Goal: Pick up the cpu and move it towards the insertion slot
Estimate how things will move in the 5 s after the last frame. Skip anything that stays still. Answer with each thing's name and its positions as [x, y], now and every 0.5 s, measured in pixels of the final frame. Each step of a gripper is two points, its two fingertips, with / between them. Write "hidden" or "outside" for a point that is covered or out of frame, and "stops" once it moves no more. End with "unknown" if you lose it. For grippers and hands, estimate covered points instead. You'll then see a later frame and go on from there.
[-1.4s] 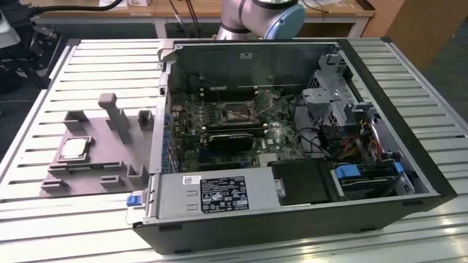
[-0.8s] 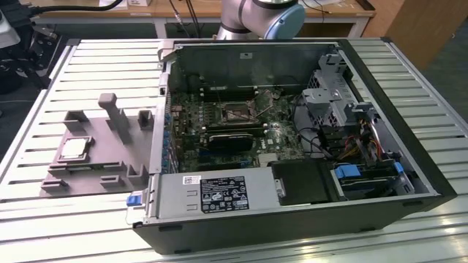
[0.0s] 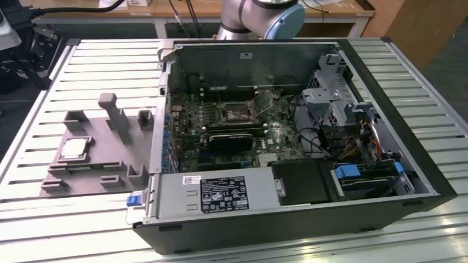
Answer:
gripper: [49, 89]/[49, 89] [51, 92]/[51, 92] [53, 95]/[53, 95] [55, 98]/[55, 98] [57, 100]/[57, 100] [58, 102]/[58, 102] [59, 103]/[59, 103] [60, 104]/[59, 104] [61, 106]/[60, 106] [62, 108]/[62, 108] [64, 111]/[64, 111]

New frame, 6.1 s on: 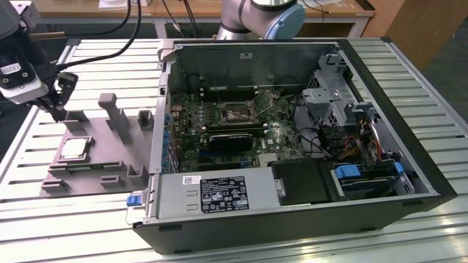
gripper: [65, 119]/[65, 119] [66, 123]/[66, 123] [66, 127]/[66, 127] [66, 131]/[66, 131] [66, 133]/[66, 133] [65, 135]/[65, 135] [65, 138]/[65, 138] [67, 140]/[67, 140] [69, 142]/[69, 143] [71, 144]/[71, 144] [72, 146]/[72, 146]

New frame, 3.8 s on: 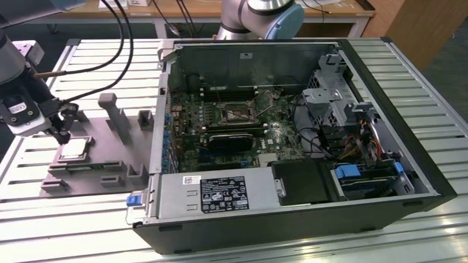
gripper: [69, 142]/[68, 142] [70, 144]/[70, 144] [71, 146]/[71, 146] [72, 147]/[72, 147] [72, 147]/[72, 147] [73, 147]/[71, 148] [79, 147]/[66, 148] [83, 146]/[60, 148] stops

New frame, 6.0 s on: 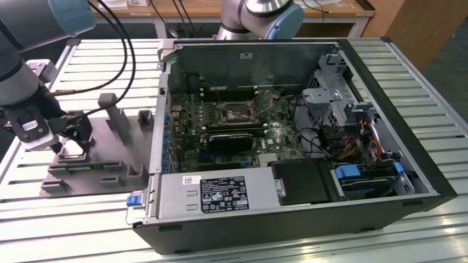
square silver CPU: [74, 148] [74, 148] [74, 148] [74, 148] [74, 148] [74, 148] [73, 146] [72, 145] [71, 143] [70, 141] [68, 138]

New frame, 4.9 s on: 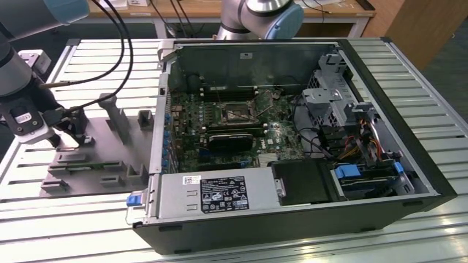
square silver CPU: [68, 139] [66, 136] [63, 133] [60, 129] [57, 125] [55, 121] [51, 117] [48, 113] [45, 108] [41, 105] [37, 101]
gripper: [83, 142]/[62, 144] [82, 140]/[60, 141] [80, 137]/[58, 138] [78, 133]/[55, 134] [75, 129]/[52, 131] [72, 125]/[48, 127] [69, 122]/[45, 123] [66, 117]/[41, 118] [62, 113]/[37, 114] [59, 108]/[33, 109] [56, 104]/[29, 105]

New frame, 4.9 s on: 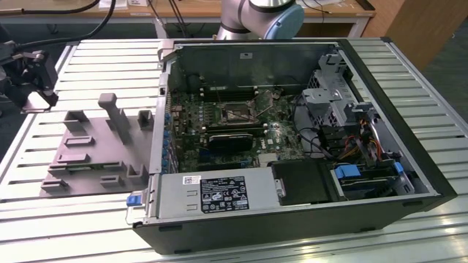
square silver CPU: [38, 102] [34, 97] [31, 94] [27, 89] [22, 84] [18, 79] [17, 77] [17, 77] [17, 76] [22, 76] [27, 75]
gripper: [56, 105]/[30, 106] [53, 101]/[27, 102] [50, 97]/[23, 98] [47, 92]/[19, 93] [43, 87]/[15, 89] [39, 82]/[10, 83] [37, 79]/[7, 81] [37, 79]/[7, 80] [39, 79]/[9, 80] [44, 79]/[15, 80] [51, 79]/[21, 80]

